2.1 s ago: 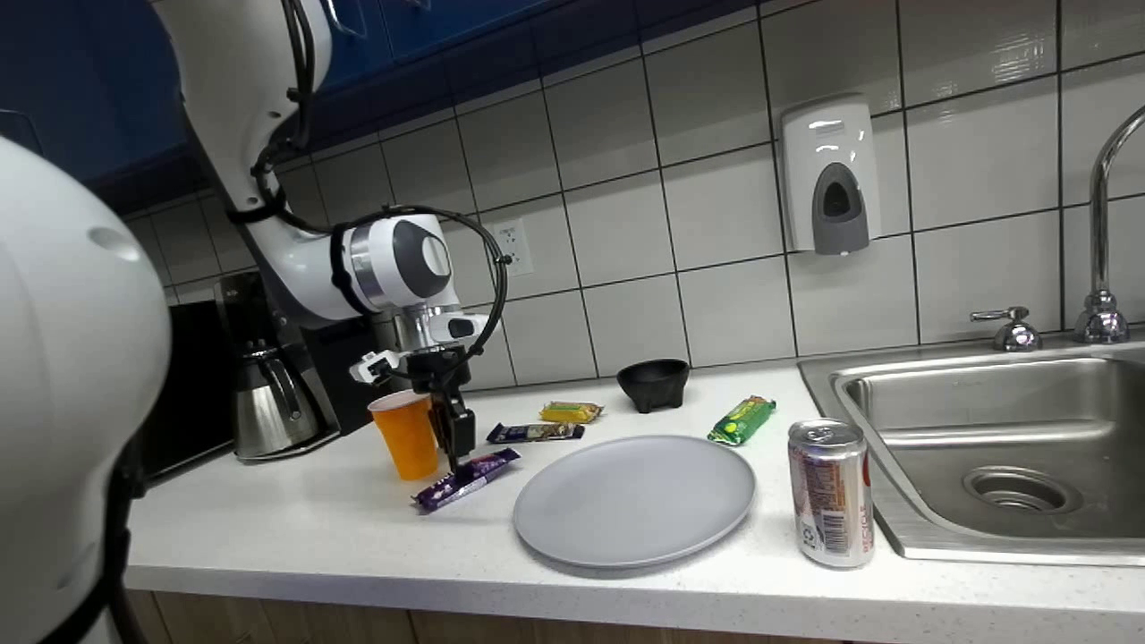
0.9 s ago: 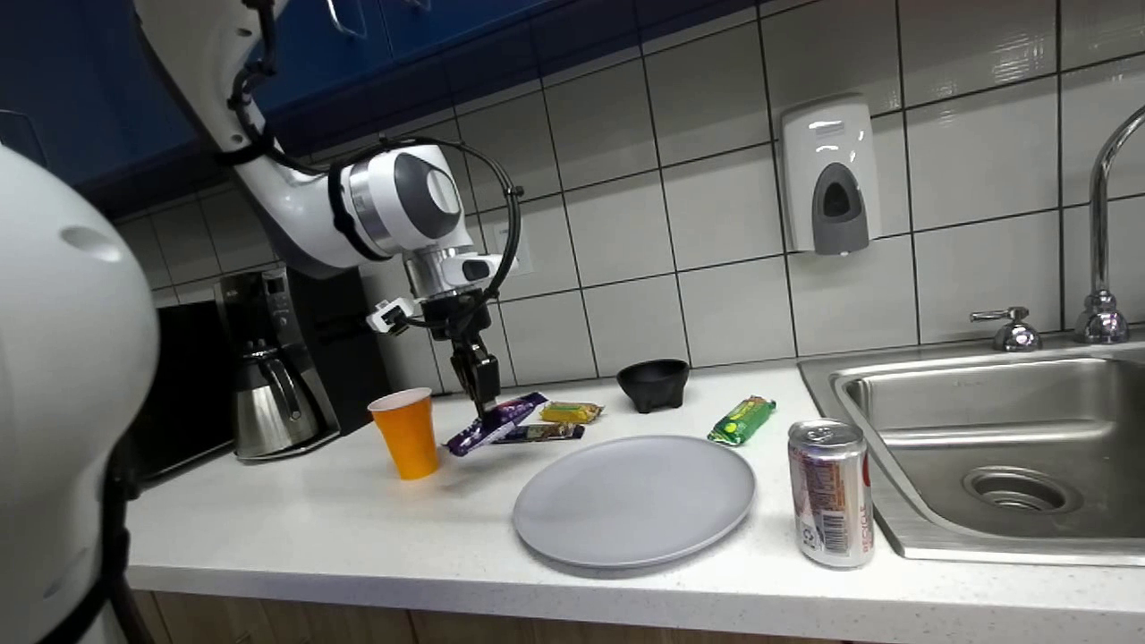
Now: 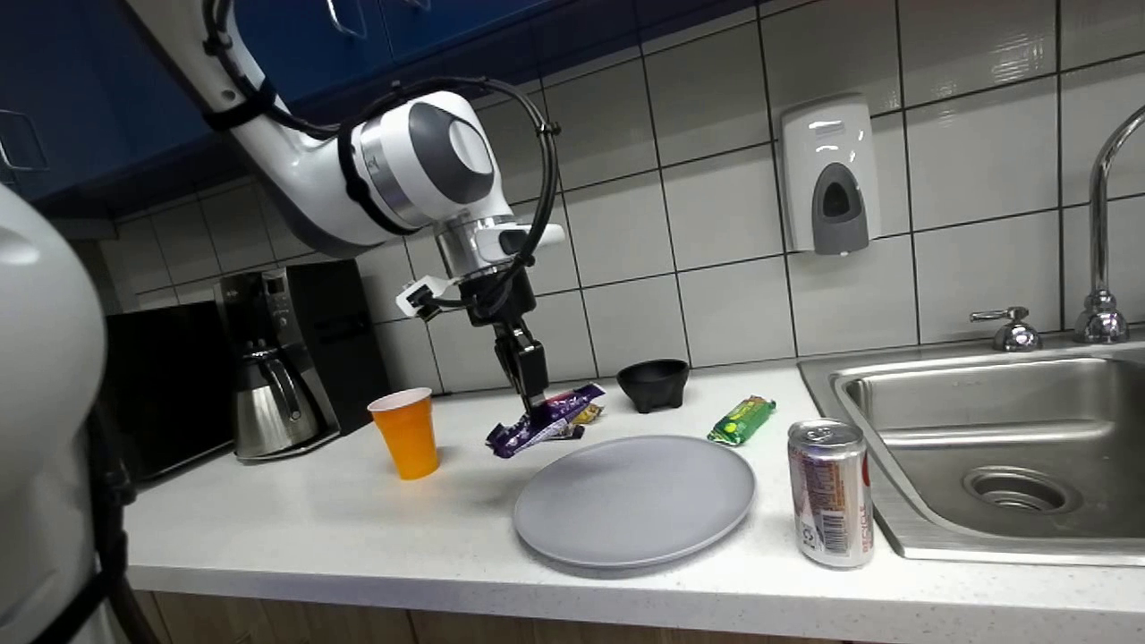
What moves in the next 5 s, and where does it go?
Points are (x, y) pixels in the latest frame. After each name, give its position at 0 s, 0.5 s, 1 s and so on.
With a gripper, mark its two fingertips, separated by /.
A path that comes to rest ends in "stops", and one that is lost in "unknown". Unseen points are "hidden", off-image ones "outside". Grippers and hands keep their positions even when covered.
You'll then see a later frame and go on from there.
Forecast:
purple protein bar: (546, 420) (591, 422) (615, 439) (626, 468) (641, 498) (649, 517) stops
gripper: (543, 423)/(539, 421) (586, 423)/(582, 420) (609, 441)/(604, 439) (622, 471)/(617, 468) (636, 505)/(630, 501) (646, 505)/(625, 494) (663, 441)/(614, 431) (690, 403)/(630, 398) (688, 406)/(628, 402) (691, 407)/(627, 402) (723, 392)/(653, 387)

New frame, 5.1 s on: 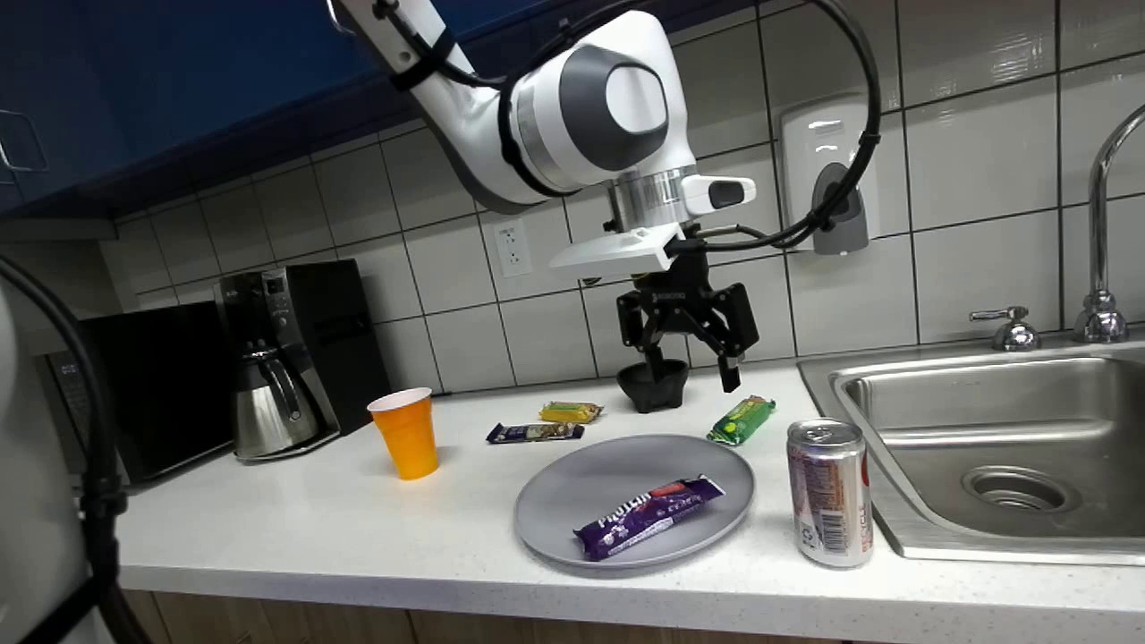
green snack bar: (742, 420) (742, 420) (742, 420) (742, 420) (741, 420) (745, 419) (749, 401) (741, 390) (713, 389) (679, 394) (654, 409)
gripper: (732, 389)/(661, 383) (757, 395)/(686, 389) (771, 406)/(704, 399) (776, 415)/(712, 409) (775, 420)/(715, 413) (761, 426)/(734, 423) (764, 407)/(739, 405) (758, 393)/(733, 390) (732, 394)/(708, 391) (689, 401)/(668, 396) (666, 415)/(646, 411)

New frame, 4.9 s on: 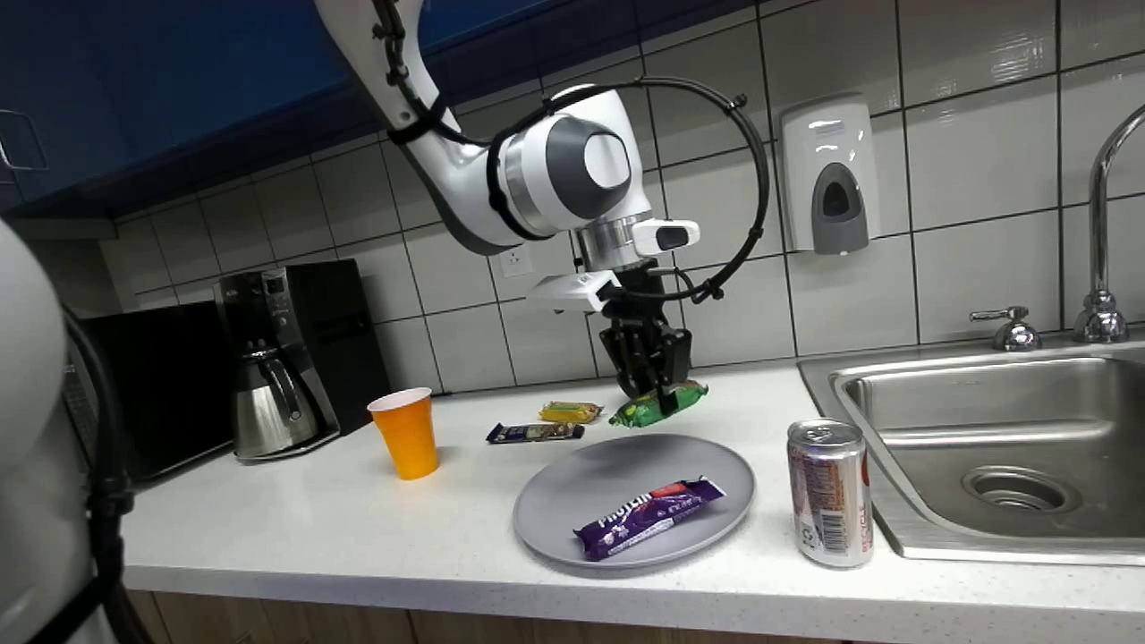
green snack bar: (658, 404) (644, 428) (637, 452) (638, 459) (639, 464) (642, 474) (646, 490) stops
gripper: (670, 411)/(650, 407) (654, 436)/(635, 431) (645, 463)/(628, 455) (644, 470)/(628, 461) (646, 474)/(631, 464) (649, 479)/(627, 464) (651, 471)/(612, 448) (645, 437)/(603, 421) (619, 411)/(581, 398) (610, 406)/(573, 394) (610, 406)/(573, 394)

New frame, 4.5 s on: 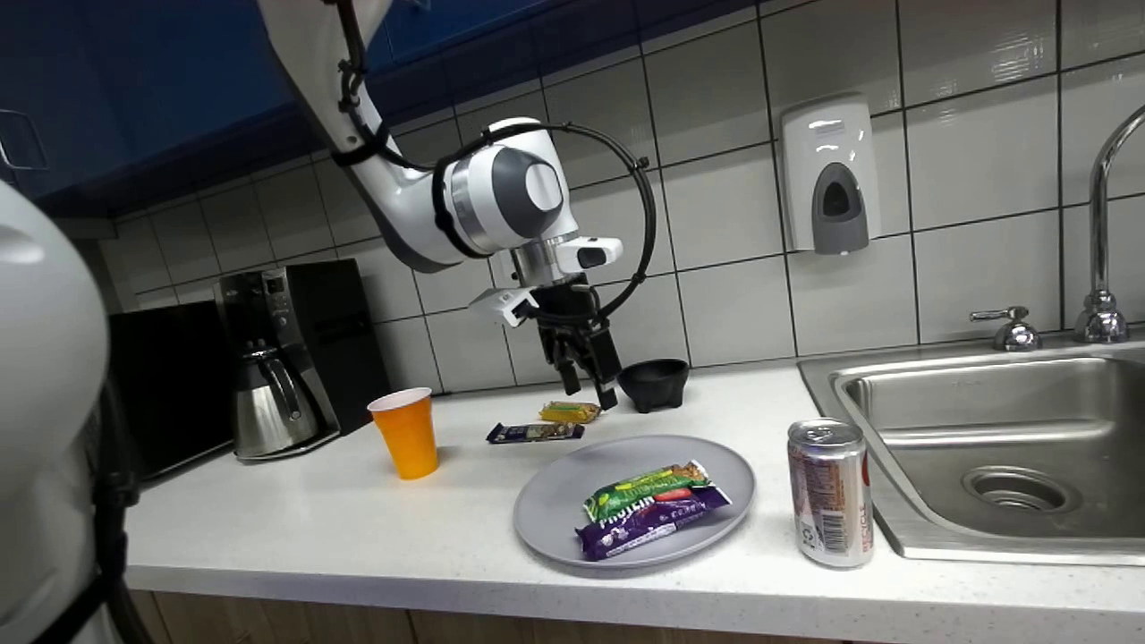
gripper: (610, 406)/(573, 394) (610, 406)/(573, 394) (611, 411)/(575, 397) (598, 418)/(569, 399) (575, 422)/(551, 402) (555, 424)/(535, 406) (530, 421)/(516, 405) (529, 434)/(521, 418) (529, 445)/(525, 428) stops

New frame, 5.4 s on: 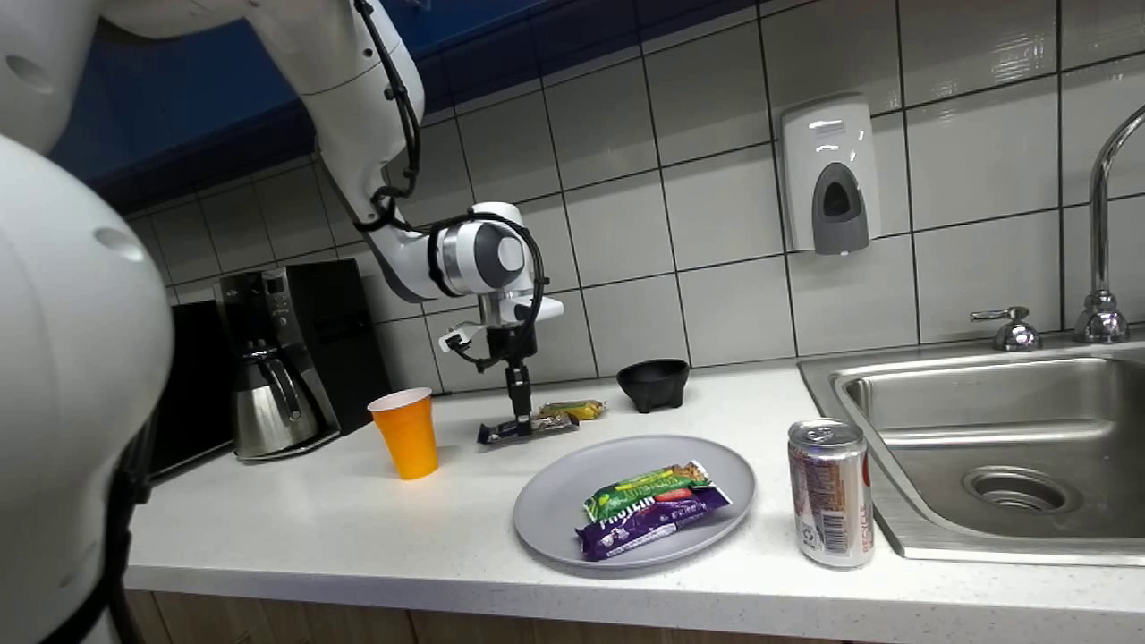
dark blue snack bar: (528, 428) (525, 428) (544, 423) (579, 432) (598, 447) (600, 461) (602, 474) (603, 485) stops
gripper: (526, 434)/(523, 429) (521, 436)/(518, 430) (542, 432)/(538, 427) (577, 441)/(572, 437) (599, 455)/(595, 450) (598, 472)/(593, 467) (600, 481)/(594, 476) (604, 465)/(589, 454) (598, 429)/(582, 417) (584, 411)/(574, 397) (577, 411)/(573, 394)

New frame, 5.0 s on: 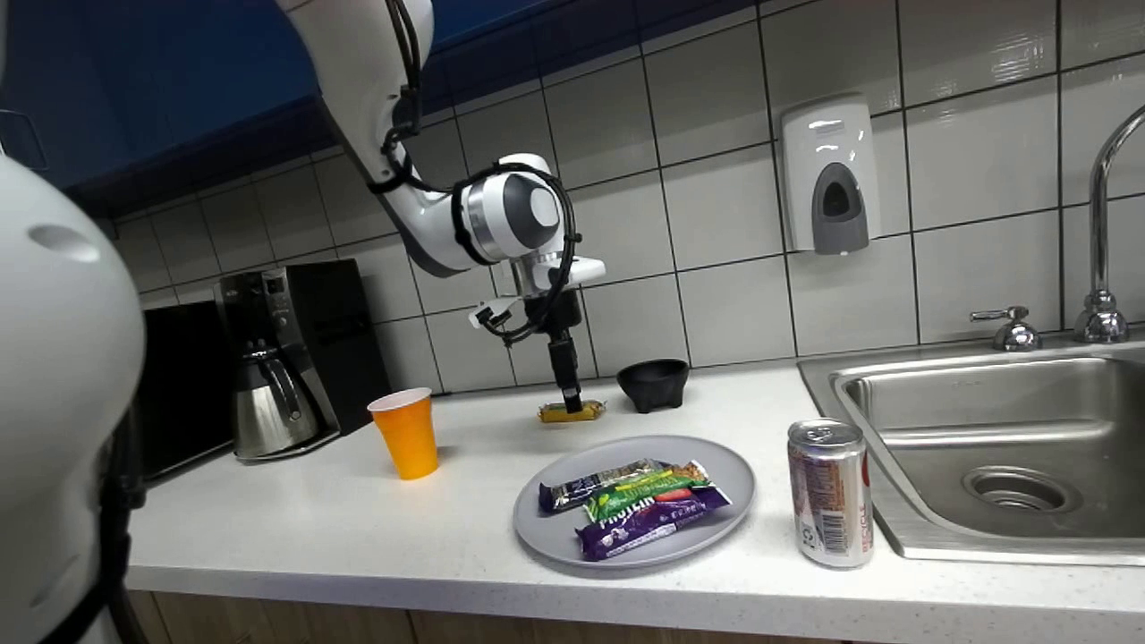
yellow snack bar: (572, 411) (572, 411) (572, 411) (571, 411) (571, 411) (571, 411) (571, 411) (568, 403) (559, 389) (557, 392) (575, 403)
gripper: (577, 411)/(573, 394) (571, 412)/(570, 396) (572, 409)/(572, 395) (575, 416)/(576, 402) (577, 419)/(578, 406) (571, 416)/(572, 405) (571, 419)/(571, 413) (569, 412)/(569, 406) (559, 393)/(558, 388) (551, 400)/(550, 395) (564, 413)/(563, 408)

